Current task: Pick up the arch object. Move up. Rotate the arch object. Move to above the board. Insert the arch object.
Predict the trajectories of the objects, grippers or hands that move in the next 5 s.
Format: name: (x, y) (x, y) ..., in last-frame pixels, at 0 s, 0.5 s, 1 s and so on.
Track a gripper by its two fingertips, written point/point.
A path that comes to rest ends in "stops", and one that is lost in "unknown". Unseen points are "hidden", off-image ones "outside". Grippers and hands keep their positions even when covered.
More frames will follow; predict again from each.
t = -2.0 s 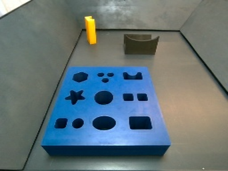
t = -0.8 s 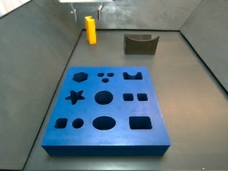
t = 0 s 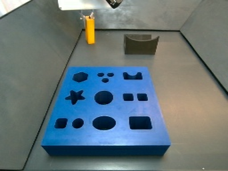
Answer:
yellow arch block: (90, 30) (89, 30) (88, 26) (87, 23) (90, 17) (92, 11) (92, 6) (91, 4) (91, 6) (91, 13) (92, 23)
gripper: (93, 26)/(84, 27) (92, 26)/(83, 27) (90, 26)/(81, 27) (90, 19)/(81, 20) (92, 12)/(83, 13) (96, 3)/(85, 3) outside outside outside (96, 7)/(85, 7) (97, 19)/(86, 19)

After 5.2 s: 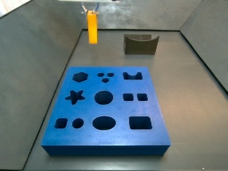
yellow arch block: (93, 27) (93, 35) (93, 37) stops
gripper: (97, 23)/(87, 23) (97, 31)/(88, 31) (98, 35)/(88, 35) (98, 35)/(88, 35) (104, 30)/(82, 30) (103, 18)/(80, 17) (102, 20)/(80, 16) (100, 21)/(83, 15) (96, 22)/(86, 15) (92, 22)/(90, 14) (90, 24)/(92, 15)

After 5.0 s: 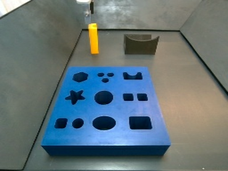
yellow arch block: (94, 39) (94, 39) (93, 37) (90, 34) (83, 23) (77, 12) (74, 5) (71, 1) hidden hidden hidden
gripper: (90, 24)/(92, 15) (91, 33)/(92, 24) (91, 42)/(93, 32) (88, 36)/(89, 31) (80, 24)/(81, 20) (74, 11)/(75, 8) outside outside outside outside outside

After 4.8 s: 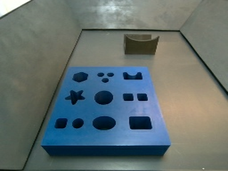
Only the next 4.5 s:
yellow arch block: hidden hidden hidden (116, 2) (133, 18) (131, 33) (129, 47) (129, 59) (134, 59) (139, 58)
gripper: outside outside outside outside (144, 13)/(124, 12) (133, 45)/(116, 44) (132, 63)/(116, 63) (138, 61)/(123, 61) (143, 60)/(128, 60) (148, 61)/(133, 61)

